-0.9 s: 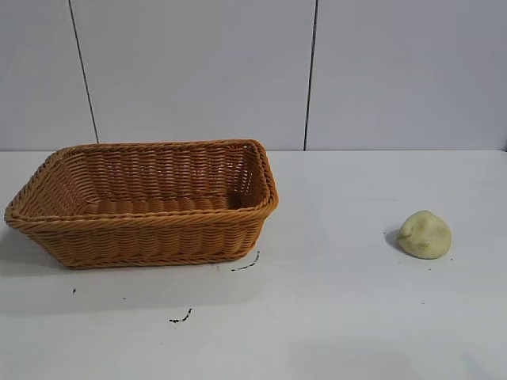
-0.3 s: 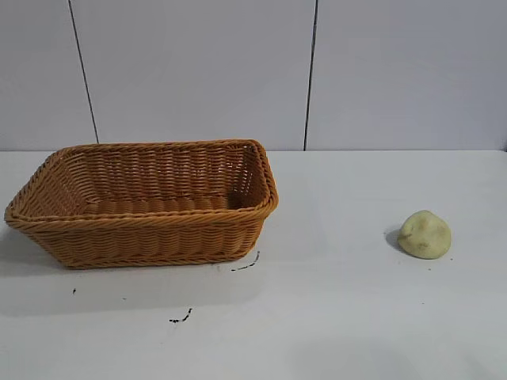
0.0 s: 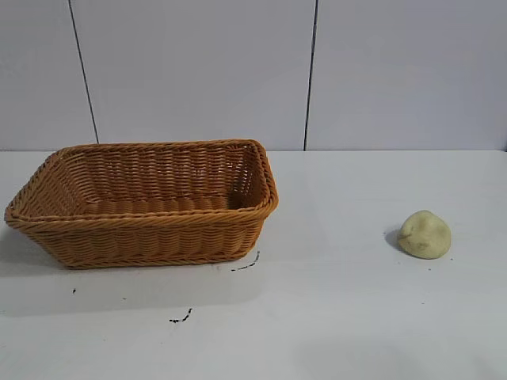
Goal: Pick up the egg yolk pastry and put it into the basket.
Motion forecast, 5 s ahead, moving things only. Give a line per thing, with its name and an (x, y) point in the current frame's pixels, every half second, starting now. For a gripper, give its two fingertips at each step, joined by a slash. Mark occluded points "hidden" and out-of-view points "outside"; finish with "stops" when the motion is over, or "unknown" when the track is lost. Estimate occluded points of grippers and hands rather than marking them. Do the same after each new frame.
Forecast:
pale yellow egg yolk pastry: (425, 235) (425, 235) (425, 235) (425, 235) (425, 235) (425, 235) (425, 235) (425, 235) (427, 235) (428, 230) (450, 130)
robot's right gripper: outside outside outside (486, 101)/outside (428, 150)/(479, 149) (417, 203)/(464, 200) (408, 235)/(453, 231) (406, 234)/(451, 231) (412, 237)/(451, 234) (426, 233)/(439, 232) (447, 136)/(459, 135)

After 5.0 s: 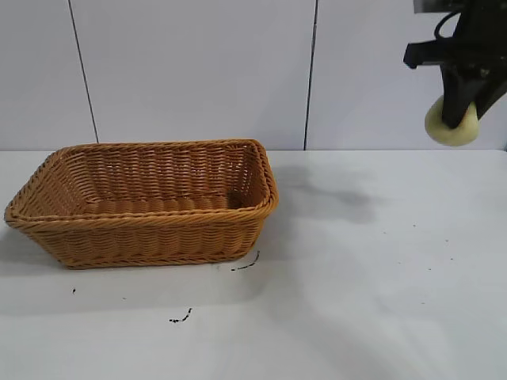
pale yellow egg yolk pastry: (452, 121) (381, 106) (276, 151) (172, 196) (165, 209) stops
robot's right gripper: (449, 126)/(460, 125) (351, 41)/(359, 40) (198, 97)/(206, 96) (167, 198)/(177, 194) (149, 165)/(195, 153) (239, 79)/(285, 77) (425, 82)/(474, 81) (457, 92)/outside outside outside outside

